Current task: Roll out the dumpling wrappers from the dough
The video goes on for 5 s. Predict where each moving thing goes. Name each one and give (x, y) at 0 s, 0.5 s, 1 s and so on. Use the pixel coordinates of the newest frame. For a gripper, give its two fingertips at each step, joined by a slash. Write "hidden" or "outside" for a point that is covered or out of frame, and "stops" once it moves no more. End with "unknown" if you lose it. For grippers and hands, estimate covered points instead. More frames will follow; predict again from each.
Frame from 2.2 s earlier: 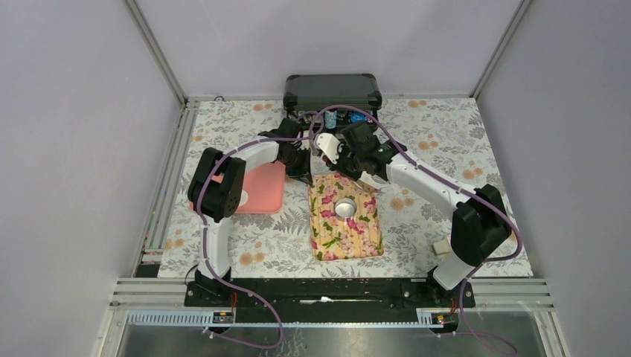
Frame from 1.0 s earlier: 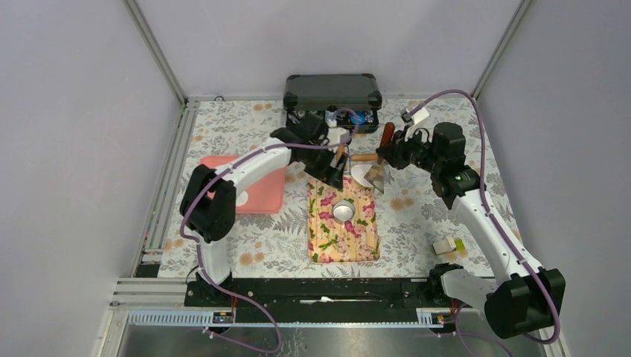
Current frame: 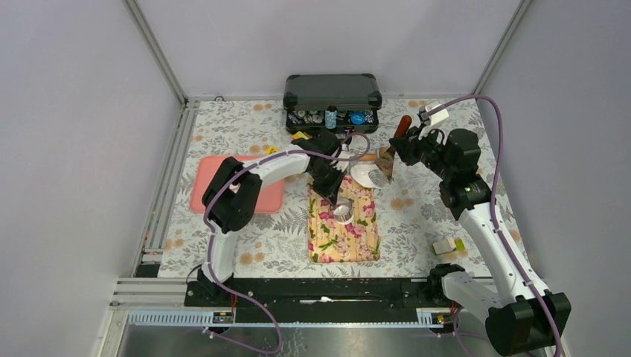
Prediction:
round white dough wrapper: (343, 215) (343, 215) (343, 215) (343, 215) (343, 215) (343, 215) (342, 215) (338, 218) (334, 222) (323, 229) (312, 236)
metal ring cutter: (341, 209) (326, 165) (316, 157) stops
metal scraper with wooden handle: (393, 149) (387, 154) (379, 159) (373, 168) (375, 169) (373, 176) (371, 180) (368, 186) (365, 191) (353, 197) (341, 201)
robot's left gripper: (335, 204)/(335, 204) (320, 163)/(320, 163) (308, 156)/(308, 156) (299, 155)/(319, 158) (293, 170)/(314, 175) (298, 186)/(315, 191) (303, 187)/(310, 188) (308, 187)/(310, 188) stops
robot's right gripper: (392, 138)/(394, 137) (386, 142)/(389, 141) (379, 147)/(381, 146) (373, 157)/(375, 156) (379, 158)/(380, 157) (376, 166)/(377, 165) (377, 168)/(378, 168) (377, 176)/(377, 176) (370, 179)/(371, 179) (357, 184)/(358, 184) (345, 186)/(346, 186)

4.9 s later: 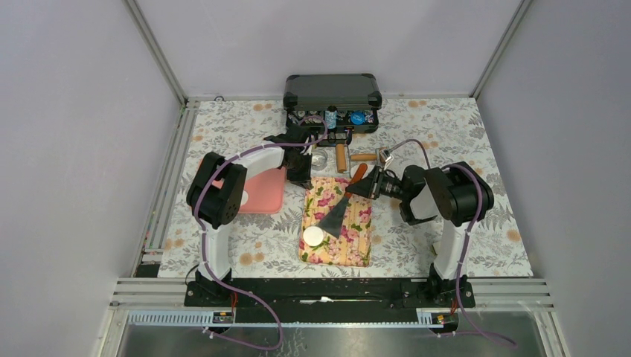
metal scraper with wooden handle: (342, 201) (337, 201) (338, 206) (357, 174) (358, 169) (356, 171) (348, 183) (342, 193) (341, 197) (342, 201) (345, 204)
robot's left gripper: (309, 188)/(310, 188) (309, 187)/(310, 188) (309, 187)/(310, 187) (299, 175)/(322, 176) (338, 166)/(348, 174) (352, 193)/(352, 193) (330, 210)/(330, 210) (326, 212)/(326, 212) (326, 214)/(326, 214) (326, 217)/(326, 217) (320, 197)/(322, 207)
robot's right gripper: (346, 188)/(346, 188) (341, 186)/(341, 186) (339, 195)/(339, 195) (360, 163)/(361, 162) (366, 154)/(366, 153) (366, 154)/(366, 154) (366, 171)/(368, 161) (365, 185)/(365, 180) (362, 188)/(362, 185) stops

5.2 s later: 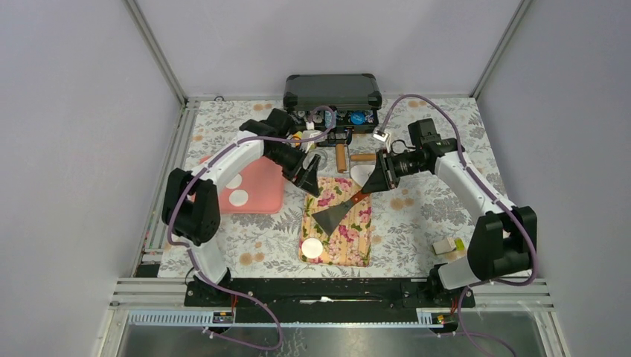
metal scraper with wooden handle: (347, 205) (346, 208) (344, 213) (338, 209) (332, 212) (332, 218) (332, 220) (329, 219) (334, 217) (340, 216) (341, 214)
wooden dough roller: (360, 157) (360, 157) (360, 157) (360, 157) (360, 157) (360, 157) (360, 157) (360, 157) (363, 156) (370, 156) (377, 155)
robot's left gripper: (308, 187)/(319, 195) (305, 190)/(319, 195) (306, 195)/(317, 200) (306, 193)/(316, 198) (299, 196)/(309, 202) (295, 200)/(305, 206) (294, 200)/(305, 207) (295, 201)/(305, 208) (295, 199)/(305, 205) stops
robot's right gripper: (361, 191)/(362, 190) (360, 190)/(361, 189) (353, 194)/(353, 193) (346, 194)/(347, 194) (338, 194)/(338, 194) (337, 200)/(338, 200) (338, 204)/(339, 204) (334, 203)/(335, 203) (335, 200)/(335, 201) (350, 200)/(349, 201) (353, 197)/(353, 197)

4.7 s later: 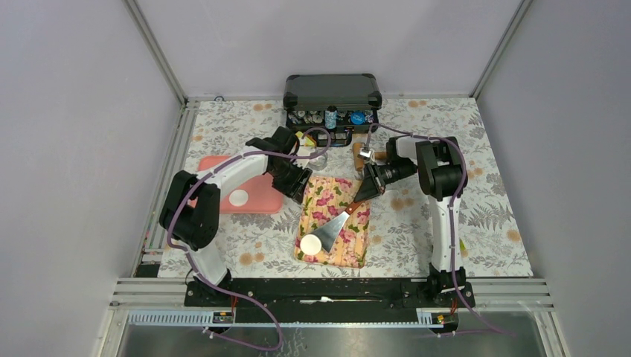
floral tray: (333, 222) (333, 222) (333, 222) (333, 222) (332, 222) (333, 220) (339, 214) (343, 210) stops
round white dough wrapper: (311, 245) (309, 247) (309, 247) (308, 246) (306, 244) (309, 244) (313, 243) (320, 242) (323, 240) stops
metal scraper with wooden handle: (342, 216) (342, 210) (347, 201) (352, 211) (355, 212) (359, 214) (358, 219) (363, 215) (354, 209) (346, 207) (341, 213)
robot's left gripper: (292, 197)/(301, 202) (293, 197)/(302, 203) (293, 192)/(303, 197) (300, 199)/(308, 201) (308, 197)/(309, 197) stops
robot's right gripper: (354, 201)/(354, 202) (354, 200)/(355, 201) (358, 186)/(359, 186) (362, 204)/(364, 204) (367, 203)/(368, 203) (370, 205)/(372, 205) (369, 210)/(371, 211) (373, 206)/(375, 207) (370, 184)/(372, 183) (351, 199)/(353, 198) (347, 205)/(348, 204)

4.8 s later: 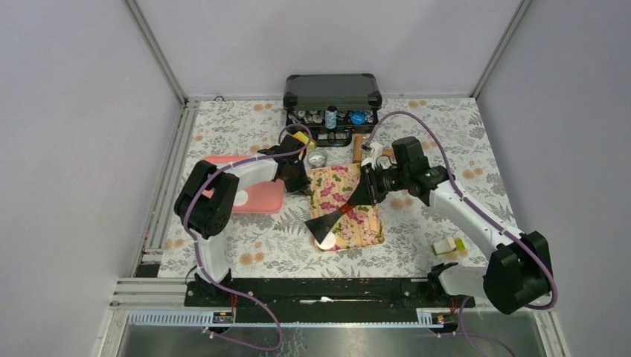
round white dough wrapper: (325, 240) (325, 240) (328, 233) (330, 226) (328, 227) (326, 229) (326, 229) stops
metal scraper with wooden handle: (341, 211) (341, 218) (347, 200) (354, 182) (360, 195) (367, 209) (370, 208) (376, 205) (374, 207) (370, 211) (352, 207)
robot's right gripper: (348, 202)/(349, 201) (347, 209)/(349, 207) (350, 205)/(351, 204) (360, 177)/(362, 175) (380, 182)/(382, 182) (379, 198)/(381, 199) (384, 203)/(385, 205) (388, 196)/(390, 197) (380, 206)/(382, 207) (381, 204)/(382, 204) (362, 193)/(363, 191)

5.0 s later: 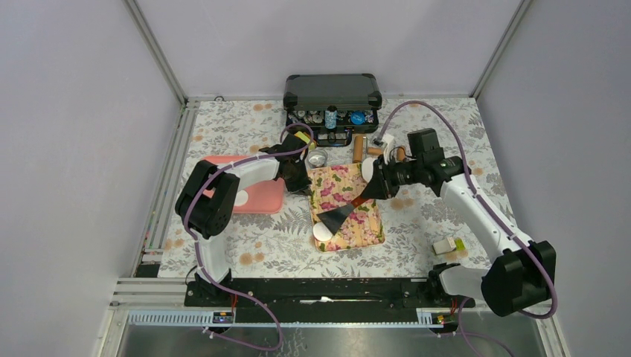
round white dough wrapper: (322, 232) (324, 234) (324, 232) (323, 229) (322, 228) hidden (322, 189) stops
metal scraper with wooden handle: (350, 207) (348, 217) (342, 214) (335, 212) (330, 210) hidden hidden (360, 171) (364, 173) (366, 177) (364, 184)
robot's right gripper: (361, 195)/(362, 193) (355, 208)/(355, 205) (351, 215)/(350, 212) (339, 226)/(337, 223) (333, 219)/(332, 215) (333, 199)/(333, 196) (344, 171)/(344, 167) (375, 159)/(378, 159) (375, 165)/(377, 166) (376, 170)/(378, 171) (376, 178)/(377, 179)

